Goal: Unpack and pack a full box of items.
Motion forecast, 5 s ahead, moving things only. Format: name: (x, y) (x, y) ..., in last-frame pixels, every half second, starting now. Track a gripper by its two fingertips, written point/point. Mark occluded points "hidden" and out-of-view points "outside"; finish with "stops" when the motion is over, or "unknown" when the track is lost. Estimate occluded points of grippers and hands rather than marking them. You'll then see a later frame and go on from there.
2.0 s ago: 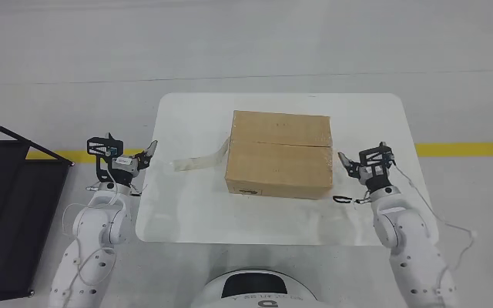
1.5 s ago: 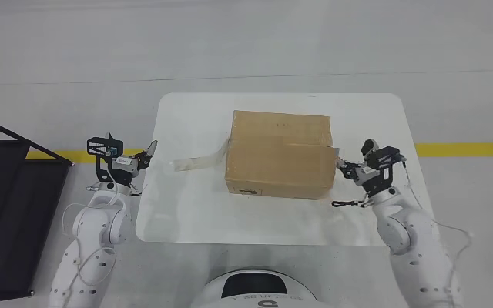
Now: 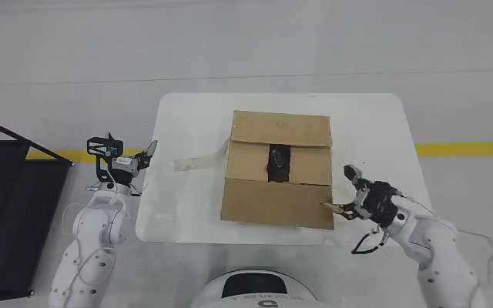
cardboard box: (278, 168) (278, 168) (278, 168) (279, 166) (279, 166) (279, 158) (279, 157) (279, 155) (279, 155) (277, 155) (274, 155)
robot's right gripper: (320, 206)/(346, 165) (336, 198)/(361, 154) (317, 172)/(343, 146) (315, 150)/(348, 130) (320, 117)/(355, 106) (319, 102)/(347, 106) (326, 92)/(349, 91) (338, 121)/(351, 104) (288, 127)/(290, 121) (258, 137)/(265, 140) (271, 97)/(249, 113)

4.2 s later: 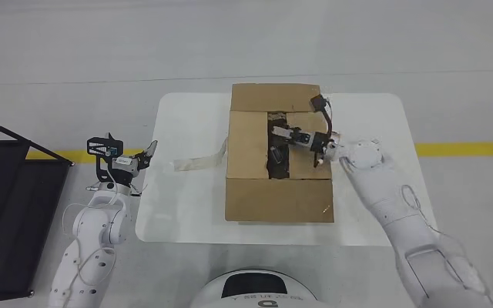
cardboard box: (279, 155) (276, 155) (273, 155) (273, 155) (273, 155) (272, 155) (267, 154) stops
robot's left gripper: (108, 136)/(158, 143) (108, 136)/(158, 143) (108, 136)/(158, 143) (108, 136)/(158, 143) (108, 136)/(158, 143) (108, 136)/(158, 143) (108, 136)/(158, 143) (108, 136)/(158, 143) (108, 136)/(158, 143) (176, 115)/(220, 143) (185, 118)/(229, 142)
robot's right gripper: (273, 130)/(278, 131) (268, 116)/(257, 125) (246, 102)/(235, 114) (276, 115)/(272, 123) (257, 129)/(255, 139) (239, 110)/(235, 125) (203, 130)/(217, 143) (216, 108)/(218, 116) (339, 118)/(322, 112) (366, 135)/(351, 134) (369, 134)/(354, 132)

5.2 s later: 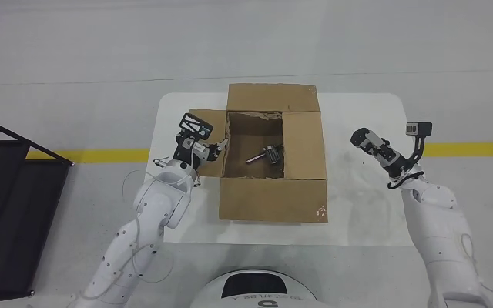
robot's left gripper: (185, 118)/(229, 142) (185, 118)/(229, 142) (185, 118)/(229, 142) (230, 125)/(258, 160) (256, 130)/(279, 166) (272, 114)/(298, 153) (307, 110)/(329, 156) (334, 115)/(349, 162) (335, 99)/(357, 144) (237, 72)/(281, 104) (195, 76)/(242, 100)
robot's right gripper: (369, 134)/(354, 132) (369, 134)/(354, 132) (369, 134)/(354, 132) (352, 123)/(348, 132) (338, 132)/(333, 140) (337, 139)/(324, 149) (432, 141)/(378, 148) (482, 160)/(416, 157) (472, 146)/(412, 145) (429, 123)/(385, 127) (379, 98)/(358, 113)

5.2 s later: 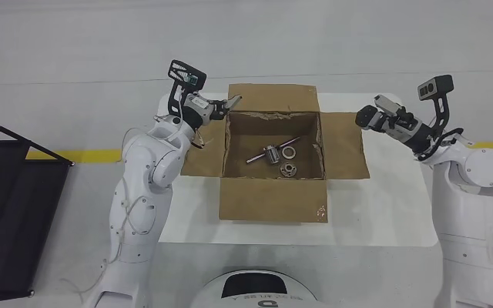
cylindrical metal gear part: (272, 155) (272, 155) (272, 155) (272, 155) (272, 155) (272, 155) (271, 150) (279, 126) (322, 131) (365, 136) (398, 141)
robot's left gripper: (195, 76)/(242, 100) (179, 76)/(226, 98) (152, 70)/(199, 86) stops
robot's right gripper: (379, 98)/(358, 113) (379, 98)/(358, 113) (360, 92)/(336, 111) (290, 107)/(302, 125) (252, 137)/(288, 138) (259, 147)/(282, 147) (261, 153)/(274, 152) (274, 127)/(284, 127) (339, 127)/(347, 129) (397, 121)/(407, 124) (387, 138)/(400, 141)

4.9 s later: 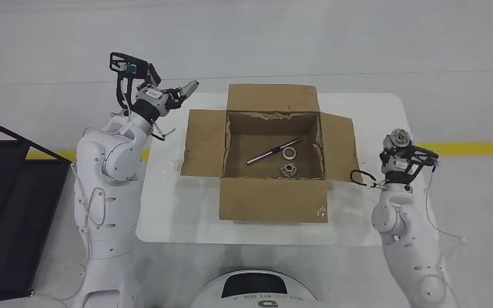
cylindrical metal gear part: (399, 139) (393, 145) (387, 150) stops
robot's right gripper: (390, 135)/(402, 138) (386, 143)/(397, 146) (380, 147)/(392, 150) (379, 142)/(414, 156) (390, 139)/(412, 159) (360, 133)/(393, 133) (275, 170)/(310, 149) (279, 164)/(313, 151) (269, 146)/(289, 142) (280, 148)/(297, 144) (286, 151)/(297, 149)

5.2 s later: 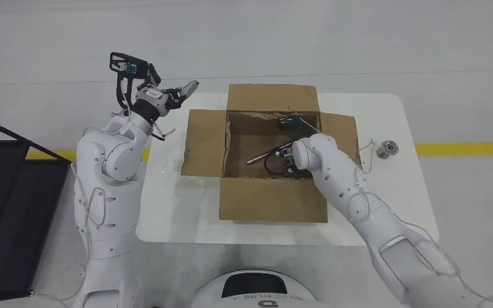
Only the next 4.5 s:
metal ring: (289, 152) (279, 145) (340, 132) (371, 152) (403, 172) (400, 175) (398, 175) (398, 175) (398, 175) (393, 173)
robot's right gripper: (286, 152)/(295, 150) (283, 142)/(283, 142) (342, 128)/(343, 128) (368, 135)/(369, 135) (417, 172)/(418, 172) (405, 173)/(406, 173) (405, 173)/(406, 173) (405, 173)/(406, 173) (405, 173)/(406, 173) (383, 170)/(405, 173)

